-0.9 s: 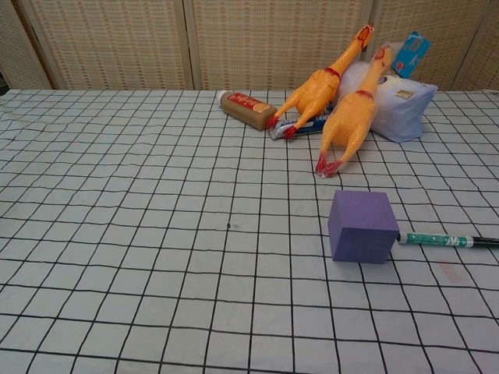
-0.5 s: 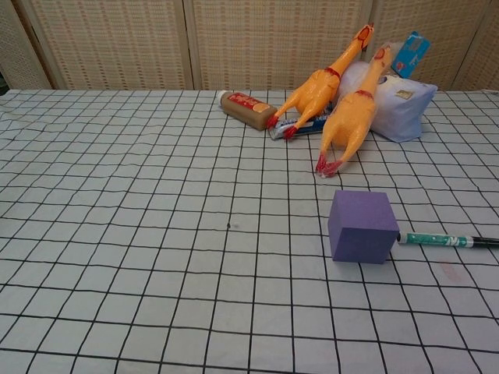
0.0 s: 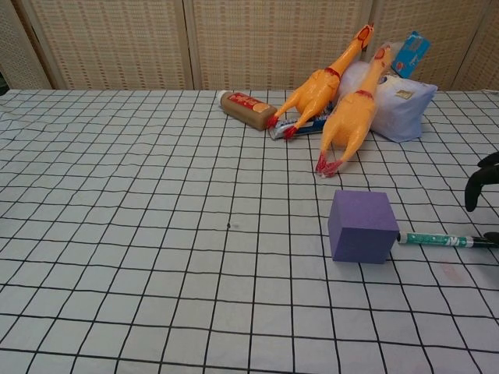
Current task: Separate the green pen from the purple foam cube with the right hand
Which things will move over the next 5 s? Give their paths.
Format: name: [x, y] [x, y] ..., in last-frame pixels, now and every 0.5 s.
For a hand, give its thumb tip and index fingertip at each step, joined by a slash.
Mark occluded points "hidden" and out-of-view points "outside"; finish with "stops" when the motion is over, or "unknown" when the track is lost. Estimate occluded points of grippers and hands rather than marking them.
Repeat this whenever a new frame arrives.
green marker pen with black cap: [451, 241] [451, 241] [451, 241] [453, 245] [460, 241] [463, 226] [436, 222] [398, 221] [344, 217] [282, 225] [223, 233]
purple foam cube: [362, 226] [362, 226] [362, 226] [362, 226] [362, 226] [362, 226] [356, 225] [322, 224] [268, 228] [206, 239] [147, 252]
silver and black robot hand: [484, 235]/[470, 210] [449, 239]/[440, 221] [441, 248]/[433, 230] [438, 252]/[434, 237] [446, 250]/[444, 234] [451, 234]/[451, 218] [424, 230]/[423, 214] [383, 229]/[381, 213] [332, 227]/[329, 211] [272, 235]/[269, 219] [216, 243]/[213, 227]

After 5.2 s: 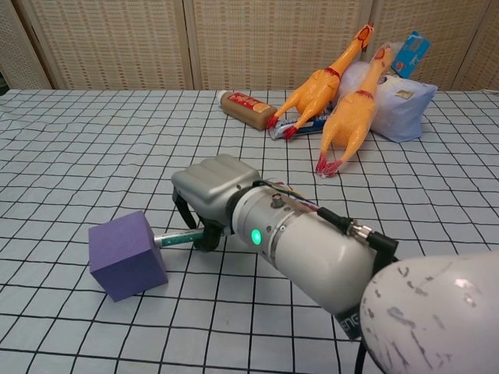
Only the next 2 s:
green marker pen with black cap: [201, 235] [221, 225] [279, 206] [386, 238] [339, 221]
purple foam cube: [126, 256] [107, 262] [98, 266] stops
silver and black robot hand: [196, 244]/[193, 228] [215, 235]/[212, 219] [270, 216]/[267, 200] [373, 247]/[370, 231] [429, 230]/[384, 146]

